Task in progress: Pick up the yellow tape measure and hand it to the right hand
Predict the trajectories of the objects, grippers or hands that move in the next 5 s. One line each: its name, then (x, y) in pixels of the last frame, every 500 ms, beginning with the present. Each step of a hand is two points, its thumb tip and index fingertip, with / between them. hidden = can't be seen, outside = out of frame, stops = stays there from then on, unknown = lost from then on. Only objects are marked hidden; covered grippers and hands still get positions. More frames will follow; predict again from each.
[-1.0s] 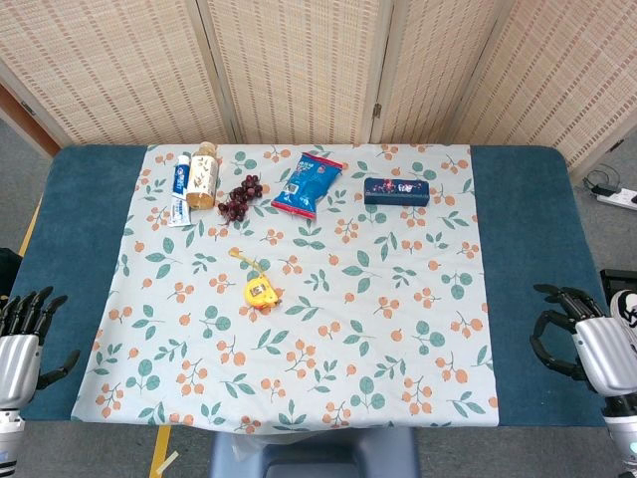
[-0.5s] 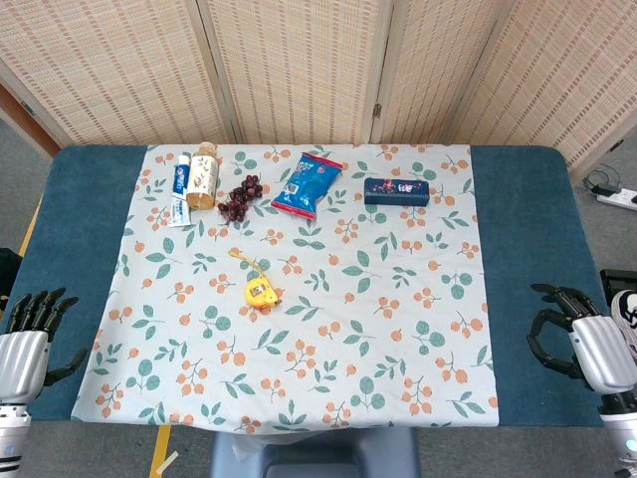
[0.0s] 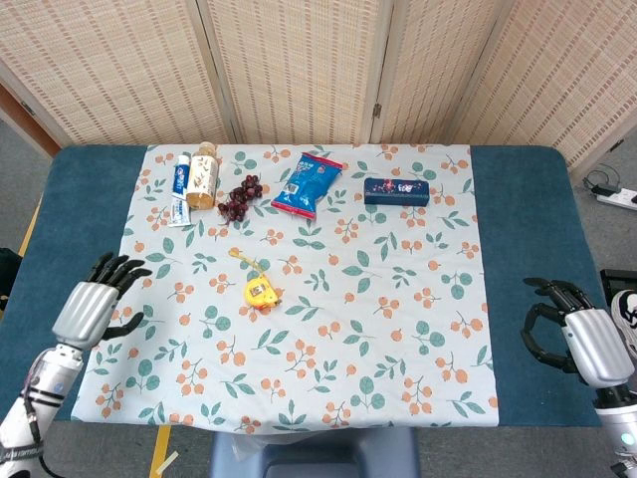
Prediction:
left robot hand: (141, 314)/(151, 272) (213, 288)/(237, 270) (252, 291)/(278, 281) (250, 291)/(271, 283) (241, 301)/(261, 284) (245, 327)/(270, 279) (242, 310)/(262, 265) (243, 310)/(262, 269) (249, 313)/(266, 276) (255, 315)/(270, 279) (256, 312)/(268, 280)
right robot hand: (523, 333)/(527, 329) (519, 330)/(523, 326) (521, 331)/(525, 327) (525, 331)/(529, 328) (526, 331)/(530, 328) (528, 333)/(532, 330) (531, 333)/(535, 330) (534, 333)/(538, 330) (537, 333)/(541, 330) (539, 334)/(543, 330) (530, 331)/(534, 327)

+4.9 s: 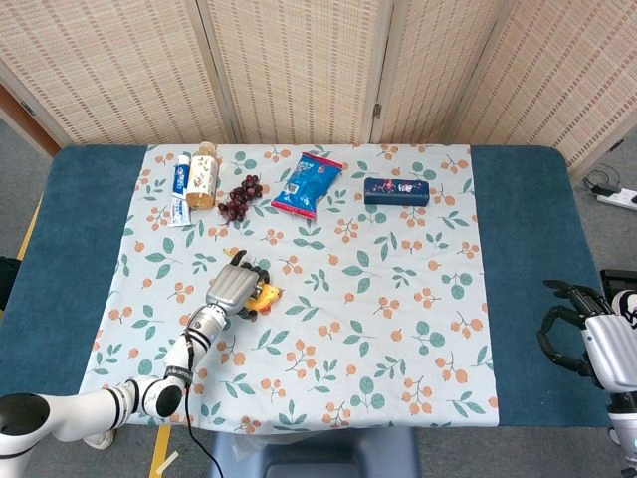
yellow tape measure: (262, 296) (264, 288) (286, 287) (302, 287) (310, 292) (316, 294) (314, 292) (317, 293) (317, 295) (312, 293) (289, 284)
left robot hand: (255, 314)/(268, 282) (260, 307)/(270, 274) (283, 307)/(293, 271) (300, 309)/(309, 271) (307, 313)/(317, 275) (312, 314)/(323, 277) (311, 313)/(322, 276) (313, 314)/(323, 278) (315, 315)/(324, 279) (310, 313)/(320, 277) (286, 304)/(294, 269)
right robot hand: (538, 334)/(543, 330) (495, 323)/(497, 318) (416, 306)/(413, 295) (365, 298)/(359, 279) (353, 300)/(345, 278) (341, 302)/(333, 279) (343, 303)/(337, 284) (344, 300)/(344, 289) (344, 298)/(348, 290) (345, 296)/(348, 289) (361, 294)/(363, 287)

